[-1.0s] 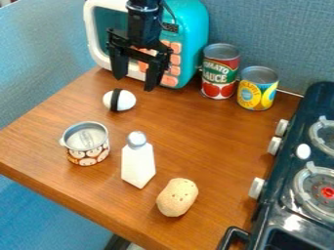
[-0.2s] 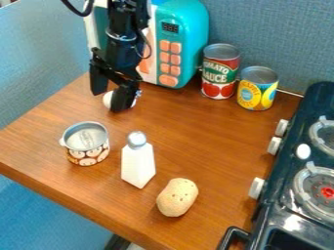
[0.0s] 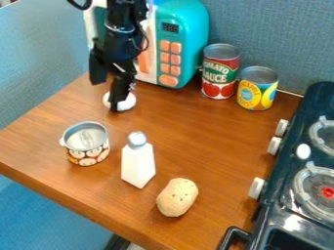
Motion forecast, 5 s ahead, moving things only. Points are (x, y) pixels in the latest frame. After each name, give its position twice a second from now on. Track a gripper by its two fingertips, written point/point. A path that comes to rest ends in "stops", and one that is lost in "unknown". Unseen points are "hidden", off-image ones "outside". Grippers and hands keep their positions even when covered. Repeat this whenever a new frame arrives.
white toy sushi with black band: (119, 100) (119, 100) (119, 100) (121, 102) (122, 104) (139, 102) (156, 100) (181, 124) (203, 150) (211, 152) (219, 152)
black robot gripper: (96, 84)/(115, 102) (100, 77)/(115, 97) (108, 83)/(120, 101) (111, 91)/(125, 107) (115, 99)/(129, 112) (131, 98)/(149, 109) (147, 97)/(168, 107) (172, 120)/(194, 131) (193, 146)/(216, 160) (197, 152)/(224, 163) (199, 156)/(233, 163)

